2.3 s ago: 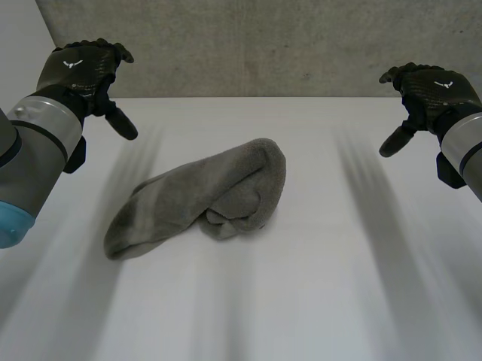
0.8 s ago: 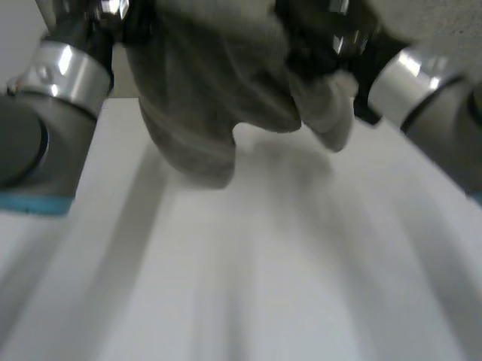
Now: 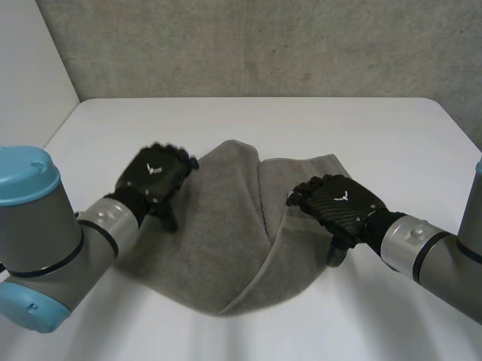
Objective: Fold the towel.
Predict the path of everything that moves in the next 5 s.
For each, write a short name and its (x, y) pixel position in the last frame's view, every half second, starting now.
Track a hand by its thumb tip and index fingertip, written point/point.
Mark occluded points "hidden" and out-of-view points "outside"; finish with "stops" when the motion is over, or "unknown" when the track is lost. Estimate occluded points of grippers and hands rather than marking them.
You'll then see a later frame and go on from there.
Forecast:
grey towel: (230, 228) (230, 227) (230, 214) (234, 212) (239, 211) (241, 210) (241, 210) (241, 203) (237, 45) (234, 144) (237, 187)
left robot hand: (172, 229)/(197, 166) (147, 303)/(184, 238) (162, 293)/(193, 234) (152, 267)/(174, 225) (138, 238)/(149, 214) (127, 230)/(137, 211) (121, 232)/(130, 212) (121, 229)/(132, 208) outside (113, 222)/(122, 203) (95, 184)/(104, 166)
right robot hand: (332, 263)/(288, 202) (305, 277)/(258, 238) (297, 215)/(275, 197) (305, 236)/(276, 218) (316, 274)/(274, 249) (303, 258)/(278, 243) (326, 245)/(301, 231) (329, 226)/(309, 213) outside (375, 183)/(368, 170) (415, 152)/(406, 143)

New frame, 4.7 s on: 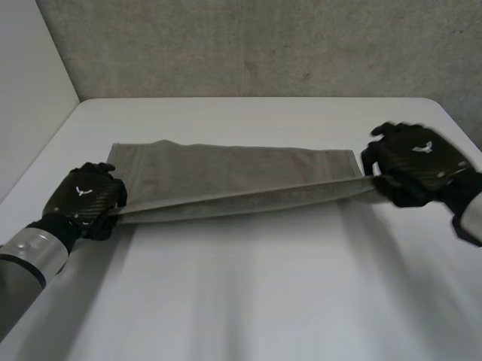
grey towel: (233, 179) (239, 188) (243, 190) (244, 189) (243, 194) (242, 196) (242, 196) (239, 196) (236, 196) (238, 196) (242, 195)
left robot hand: (113, 222)/(122, 203) (105, 178)/(114, 160) (131, 162)/(140, 144) (146, 150)/(159, 123) (147, 147)/(167, 96) (143, 184)/(168, 126) (133, 202)/(150, 146) (112, 190)/(120, 136) (99, 205)/(115, 152) (106, 224)/(122, 178) (114, 213)/(122, 188)
right robot hand: (375, 183)/(368, 170) (406, 152)/(397, 143) (382, 152)/(371, 143) (370, 156)/(355, 135) (365, 175)/(344, 128) (357, 217)/(329, 163) (354, 239)/(326, 191) (358, 236)/(333, 193) (362, 234)/(340, 200) (366, 230)/(347, 209) (371, 225)/(357, 208)

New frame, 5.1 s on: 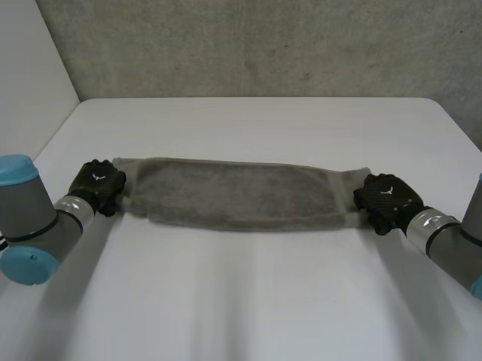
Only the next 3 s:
grey towel: (243, 195) (264, 212) (264, 211) (284, 213) (291, 217) (264, 223) (264, 223)
left robot hand: (115, 209)/(122, 190) (117, 251)/(136, 197) (105, 249)/(125, 190) (103, 246)/(123, 187) (105, 239)/(123, 178) (135, 213)/(149, 149) (166, 199)/(184, 132)
right robot hand: (372, 224)/(359, 207) (416, 241)/(401, 219) (423, 229)/(410, 214) (405, 174)/(395, 160) (349, 158)/(333, 137) (249, 228)/(210, 184) (292, 211)/(248, 161)

